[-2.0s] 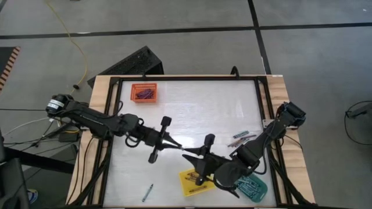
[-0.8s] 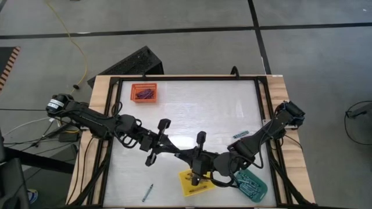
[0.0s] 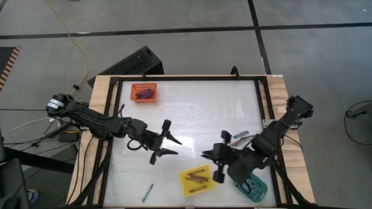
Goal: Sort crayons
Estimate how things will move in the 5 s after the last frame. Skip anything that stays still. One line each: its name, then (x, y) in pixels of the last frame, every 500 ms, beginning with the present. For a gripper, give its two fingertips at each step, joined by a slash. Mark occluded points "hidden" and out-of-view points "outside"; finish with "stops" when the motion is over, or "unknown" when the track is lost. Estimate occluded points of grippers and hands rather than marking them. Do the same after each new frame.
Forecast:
left gripper: (183, 145)/(178, 153) (178, 145)/(175, 153) (177, 145)/(174, 153) (160, 154)/(157, 164) (151, 158)/(149, 169) (149, 160)/(148, 170) (149, 161)/(148, 170) (150, 161)/(148, 170) (151, 162)/(151, 172) (147, 182)/(147, 193) (146, 186)/(145, 197)
right gripper: (202, 152)/(201, 155) (235, 176)/(234, 179) (246, 186)/(244, 188) (246, 186)/(244, 189) (246, 185)/(243, 189) (247, 184)/(242, 189) (245, 181)/(238, 187) (240, 179)/(234, 185) (234, 174)/(228, 180) (231, 172)/(224, 178) (229, 171)/(223, 177)

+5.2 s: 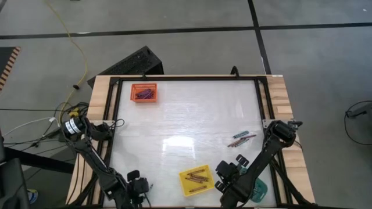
teal crayon: (148, 193) hidden hidden hidden hidden hidden hidden hidden hidden hidden (141, 177)
left gripper: (146, 188)/(145, 198) (147, 188)/(145, 197) (147, 188)/(146, 196) (146, 191)/(148, 194) (146, 188)/(148, 190) (147, 179)/(148, 181) (147, 176)/(149, 178) (148, 172)/(149, 174) (150, 163)/(152, 165) (145, 169)/(144, 171) (141, 175)/(139, 176)
right gripper: (229, 171)/(223, 177) (229, 173)/(223, 179) (229, 174)/(222, 181) (225, 173)/(219, 180) (220, 171)/(214, 177) (215, 169)/(208, 175) (206, 166)/(200, 172) (199, 163)/(192, 170) (199, 163)/(192, 170) (198, 167)/(192, 174) (197, 169)/(192, 176)

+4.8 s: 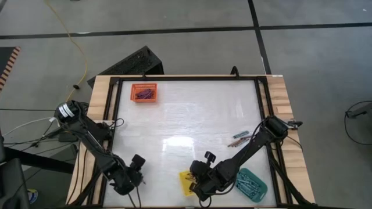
teal crayon: (141, 178) (141, 176) (152, 173) (161, 171) (168, 170) (169, 174) (168, 174) (171, 175) (193, 178) (215, 181) (237, 184)
left gripper: (141, 175)/(138, 176) (141, 174)/(139, 176) (151, 170)/(149, 172) (161, 168)/(159, 171) (169, 167)/(168, 170) (170, 169)/(168, 172) (170, 170)/(168, 173) (171, 167)/(168, 172) (170, 164)/(166, 171) (168, 161)/(165, 169) (167, 158)/(163, 167)
right gripper: (197, 169)/(192, 176) (197, 169)/(192, 176) (190, 168)/(185, 178) (182, 166)/(179, 175) (175, 166)/(172, 174) (169, 172)/(167, 180) (166, 175)/(165, 179) (169, 175)/(168, 179) (192, 178)/(191, 182) (216, 181)/(214, 184) (239, 183)/(237, 186)

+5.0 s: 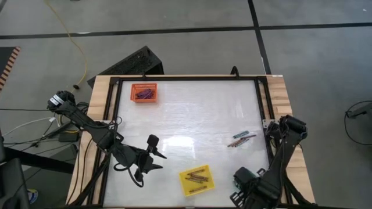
teal crayon: (237, 184) hidden hidden hidden hidden (246, 186) (246, 186) (246, 186) (246, 186) hidden hidden
brown crayon: (235, 143) (235, 143) (235, 143) (233, 140) (229, 136) hidden hidden hidden (224, 129) stops
teal crayon: (241, 134) (241, 134) (241, 134) (235, 121) (230, 105) (230, 91) hidden hidden hidden hidden (230, 81)
teal crayon: (242, 142) (242, 142) (242, 142) (239, 141) (236, 138) hidden hidden hidden (231, 131) stops
left gripper: (167, 158)/(163, 167) (166, 158)/(162, 167) (165, 158)/(161, 167) (165, 158)/(161, 167) (165, 157)/(161, 166) (166, 153)/(164, 162) (167, 152)/(165, 161) (168, 150)/(166, 159) (168, 148)/(167, 157) (169, 144)/(168, 153) (169, 143)/(169, 152)
right gripper: (239, 183)/(237, 186) (242, 183)/(238, 187) (244, 183)/(240, 187) (246, 182)/(240, 187) (244, 177)/(237, 183) (226, 153)/(219, 160) (220, 127)/(216, 135) (225, 105)/(222, 112) (229, 85)/(228, 93) (230, 80)/(227, 87) (231, 77)/(226, 83)

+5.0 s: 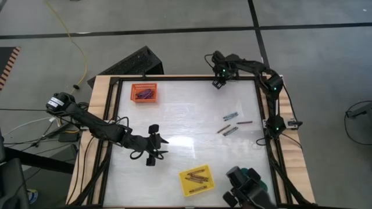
teal crayon: (231, 131) (231, 131) (231, 131) (231, 131) (231, 131) (231, 131) (231, 131) (231, 131) (232, 132) (233, 134) (235, 140)
right gripper: (231, 77)/(226, 83) (231, 76)/(227, 82) (229, 78)/(226, 85) (223, 89)/(222, 97) (221, 113)/(221, 120) (221, 120)/(221, 128) (221, 123)/(222, 131) (221, 125)/(222, 132) (221, 127)/(222, 132) stops

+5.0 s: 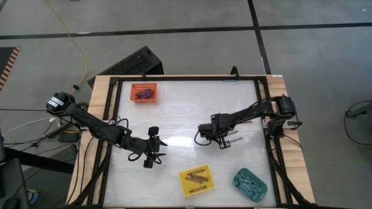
right gripper: (221, 129)/(222, 132) (211, 134)/(212, 137) (200, 151)/(201, 154) (196, 170)/(197, 173) (194, 176)/(196, 180) (194, 173)/(196, 179) (201, 167)/(203, 174) (214, 157)/(215, 164) (225, 148)/(226, 155) (231, 146)/(232, 153) (235, 146)/(236, 153)

